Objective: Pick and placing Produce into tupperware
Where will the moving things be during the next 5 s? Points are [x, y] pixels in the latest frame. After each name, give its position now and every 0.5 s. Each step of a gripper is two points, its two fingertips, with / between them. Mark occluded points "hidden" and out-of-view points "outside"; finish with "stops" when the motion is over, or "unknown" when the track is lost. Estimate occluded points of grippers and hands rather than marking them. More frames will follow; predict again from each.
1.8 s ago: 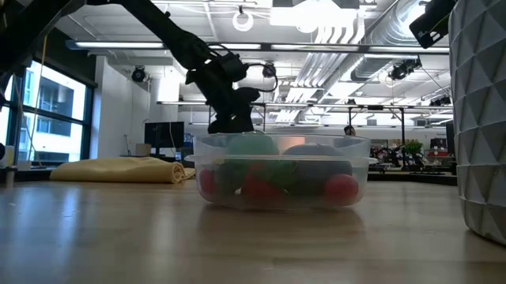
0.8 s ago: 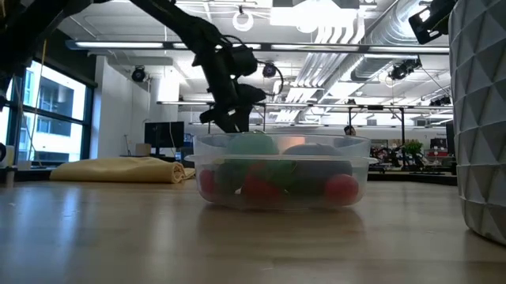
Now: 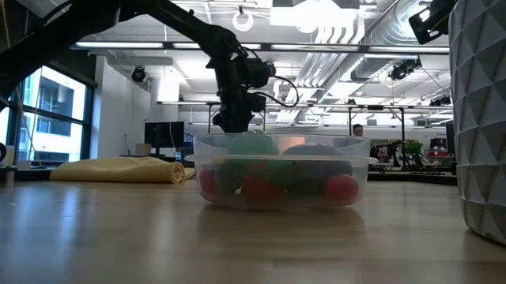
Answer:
robot's left gripper: [239, 148]/[243, 147] [242, 148]/[243, 147] [246, 147]/[240, 148] [250, 147]/[239, 150] [247, 160]/[235, 162] [244, 166]/[232, 168] [247, 173]/[235, 174] [246, 175]/[234, 176] [246, 180]/[233, 181] [248, 180]/[236, 181] [250, 179]/[239, 181]

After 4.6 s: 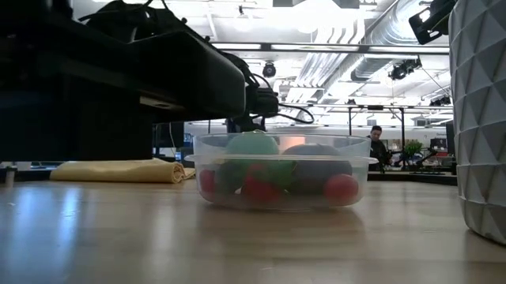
red toy strawberry with green leaves: hidden hidden hidden hidden hidden hidden [272, 55] [286, 33] [298, 87] [288, 138] hidden
robot's left gripper: [248, 180]/[236, 181] [251, 179]/[240, 181] [250, 180]/[244, 181] [247, 180]/[246, 181] [260, 156]/[259, 155] [272, 112]/[270, 108] [274, 68]/[265, 61] [281, 14]/[262, 3] [301, 102]/[288, 94] [288, 144]/[276, 140] [290, 146]/[275, 142]

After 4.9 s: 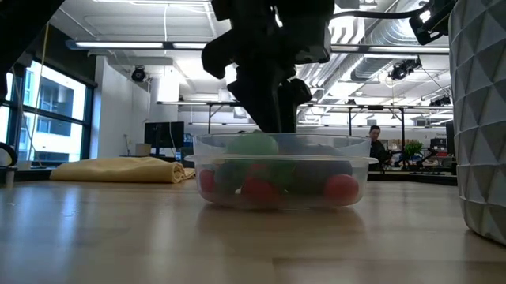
robot's left gripper: [290, 146]/[276, 142] [282, 141]/[264, 131] [291, 101]/[287, 94] [295, 136]/[289, 133] [292, 160]/[275, 161] [304, 160]/[282, 163] [303, 176]/[280, 179] [298, 184]/[275, 186] [303, 184]/[279, 186] [296, 192]/[272, 194] [289, 194]/[274, 195]

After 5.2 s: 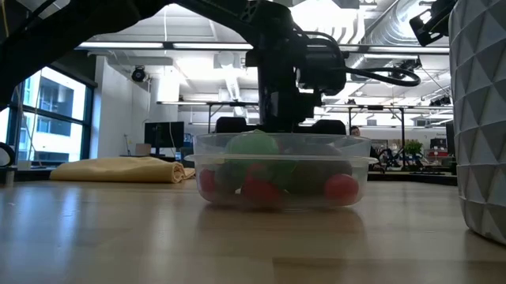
clear plastic tupperware: [281, 170] [281, 170] [281, 170] [281, 170] [281, 170] [281, 170] [281, 170] [281, 170] [281, 170] [281, 170] [257, 170]
robot's left gripper: [288, 194]/[276, 195] [288, 194]/[276, 195] [283, 188]/[273, 188] [279, 184]/[273, 183] [281, 168]/[274, 166] [282, 117]/[276, 114] [277, 120]/[268, 117] [265, 136]/[256, 133] [249, 150]/[239, 147] [247, 150]/[229, 144] [211, 162]/[192, 154]

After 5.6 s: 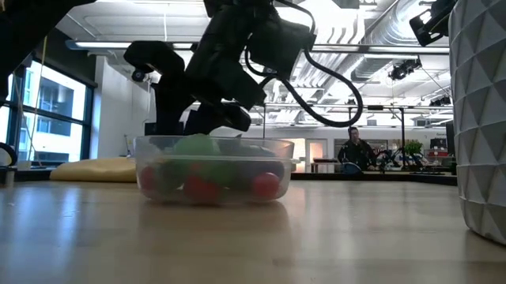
robot's left gripper: [176, 156]/[157, 148] [196, 144]/[178, 137] [240, 39]/[235, 36] outside outside outside outside outside outside [123, 10]/[123, 10] [128, 35]/[128, 35]

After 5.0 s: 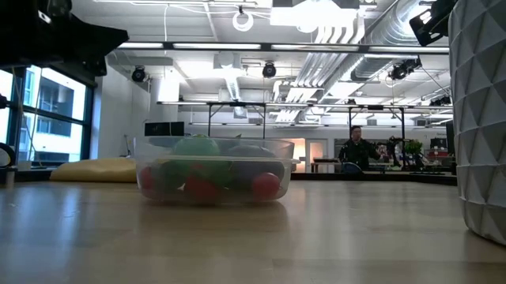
robot's left gripper: [128, 35]/[128, 35] [130, 53]/[130, 53] [130, 62]/[129, 62] stops
robot's right gripper: [428, 30]/[428, 30] [420, 37]/[420, 38] [404, 39]/[404, 39] outside outside outside outside [395, 28]/[395, 28] [389, 84]/[389, 84] stops

